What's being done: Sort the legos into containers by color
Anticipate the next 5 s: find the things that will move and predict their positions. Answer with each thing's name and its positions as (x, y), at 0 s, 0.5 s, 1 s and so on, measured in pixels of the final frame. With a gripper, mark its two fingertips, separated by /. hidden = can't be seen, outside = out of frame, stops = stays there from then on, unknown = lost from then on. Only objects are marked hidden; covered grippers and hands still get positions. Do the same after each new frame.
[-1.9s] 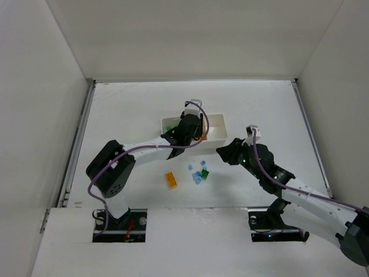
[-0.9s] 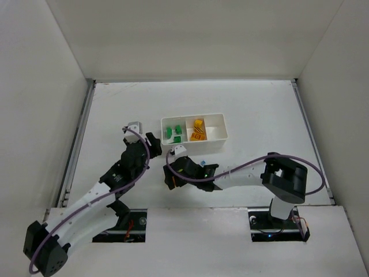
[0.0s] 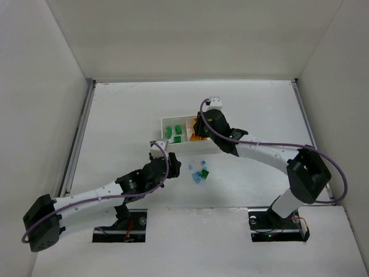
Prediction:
green lego brick: (205, 174) hidden hidden hidden hidden hidden hidden hidden (174, 136) stops
robot's left gripper: (170, 161)/(180, 162) (194, 163)/(205, 168) (203, 167)/(214, 174) (203, 172)/(211, 177) (205, 171)/(210, 175) (183, 131)/(190, 132) (171, 126)/(177, 126) (168, 126)/(178, 125) (180, 147)/(188, 149) (182, 164)/(191, 166) (185, 166)/(194, 169)
robot's right gripper: (195, 126)/(201, 126) (196, 124)/(208, 124) (221, 130)/(230, 132) (219, 128)/(229, 130) (219, 128)/(229, 130) (220, 128)/(227, 130) (204, 153)/(212, 152) (200, 162)/(209, 161) (199, 163)/(206, 162) (202, 162)/(204, 161) (215, 137)/(218, 137)

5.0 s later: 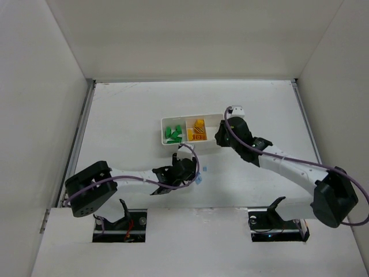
robot's left gripper: (185, 166)/(194, 169) (187, 167)/(195, 169) (190, 165)/(194, 166) (198, 139)/(201, 139) (211, 125)/(214, 125) (207, 124)/(216, 125) (182, 146)/(189, 147) (184, 164)/(192, 166) (190, 170)/(199, 174) (193, 170)/(201, 174) (196, 170)/(202, 173)
robot's right gripper: (216, 136)/(218, 136) (214, 128)/(224, 128) (212, 149)/(221, 149) (213, 160)/(217, 160) (210, 166)/(214, 166) (208, 168)/(215, 168) (203, 167)/(208, 167) (204, 166)/(206, 166) (209, 145)/(212, 145) (213, 127)/(221, 128) (212, 130)/(220, 130)

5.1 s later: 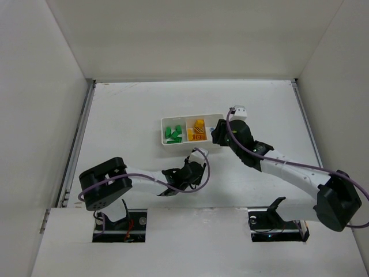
small light blue lego: hidden hidden (200, 178) (200, 178) (200, 178) hidden hidden hidden hidden hidden (217, 133)
robot's left gripper: (196, 170)/(202, 173) (197, 170)/(201, 172) (204, 142)/(208, 143) (209, 131)/(217, 133) (198, 126)/(208, 129) (176, 150)/(185, 151) (174, 153)/(183, 155) (177, 161)/(186, 163) (183, 172)/(192, 175) (190, 171)/(199, 173) (190, 177)/(199, 176)
robot's right gripper: (212, 132)/(221, 133) (216, 136)/(224, 136) (222, 145)/(227, 146) (214, 156)/(220, 156) (199, 176)/(207, 174) (196, 176)/(203, 174) (197, 178)/(203, 177) (199, 175)/(203, 175) (216, 138)/(220, 138) (214, 127)/(223, 127) (221, 131)/(230, 132)

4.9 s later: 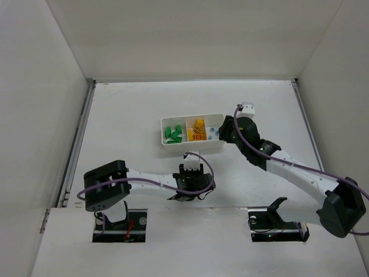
robot's left gripper: (190, 176)/(199, 176) (191, 177)/(197, 176) (191, 176)/(195, 176) (190, 175)/(193, 175) (190, 154)/(193, 154) (211, 126)/(214, 126) (208, 127)/(219, 127) (169, 116)/(180, 113) (142, 148)/(155, 143) (139, 158)/(158, 151) (138, 161)/(157, 154)
robot's right gripper: (220, 128)/(229, 129) (219, 137)/(227, 137) (219, 138)/(228, 139) (219, 145)/(228, 146) (214, 164)/(220, 164) (212, 170)/(217, 169) (206, 178)/(215, 177) (197, 180)/(206, 178) (193, 183)/(198, 182) (202, 155)/(204, 154) (212, 124)/(218, 124)

